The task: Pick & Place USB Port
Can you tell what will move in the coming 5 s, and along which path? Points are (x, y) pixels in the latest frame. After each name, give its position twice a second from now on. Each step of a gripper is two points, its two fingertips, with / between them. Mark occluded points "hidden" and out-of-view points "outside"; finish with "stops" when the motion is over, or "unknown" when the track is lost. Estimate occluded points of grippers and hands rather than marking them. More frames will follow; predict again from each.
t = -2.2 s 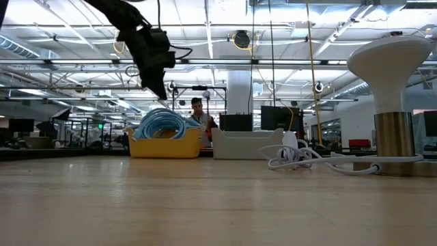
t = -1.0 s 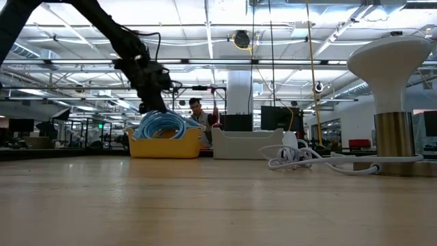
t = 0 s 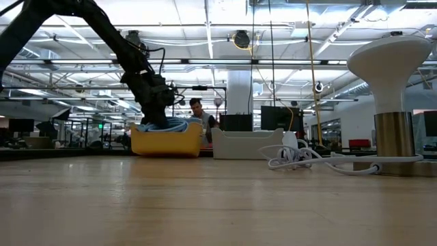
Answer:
robot's left gripper: (169, 129)/(169, 129) (169, 126)/(169, 126) (182, 88)/(182, 88) (218, 62)/(218, 62) (224, 122)/(224, 122) (234, 119)/(234, 119) (231, 119)/(231, 119) (230, 123)/(230, 123) (223, 143)/(223, 143) (233, 135)/(233, 135) (238, 120)/(238, 120)
robot's right gripper: outside outside outside (262, 55)/(262, 55) (283, 106)/(283, 106) (284, 109)/(284, 109) (280, 131)/(280, 131) (276, 127)/(276, 127) stops

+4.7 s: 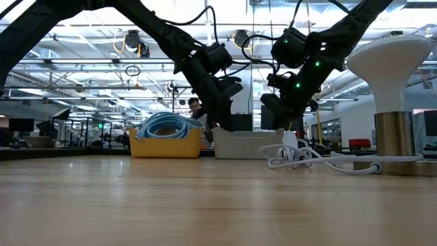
robot's left gripper: (235, 129)/(235, 129) (244, 82)/(244, 82) (239, 39)/(239, 39) (238, 27)/(238, 27) (236, 26)/(236, 26) (237, 23)/(237, 23) (237, 18)/(237, 18) outside (135, 24)/(135, 24) (119, 81)/(119, 81) (115, 97)/(115, 97)
robot's right gripper: (275, 127)/(275, 127) (271, 127)/(271, 127) (261, 130)/(261, 130) (234, 133)/(234, 133) (251, 141)/(251, 141) (249, 140)/(249, 140) (236, 112)/(236, 112) outside outside (367, 41)/(367, 41) (352, 34)/(352, 34)

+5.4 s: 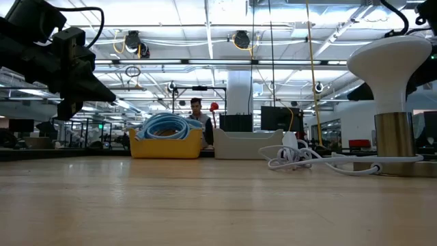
robot's left gripper: (115, 98)/(115, 98) (89, 138)/(89, 138) (88, 139)/(88, 138) (92, 135)/(93, 133) stops

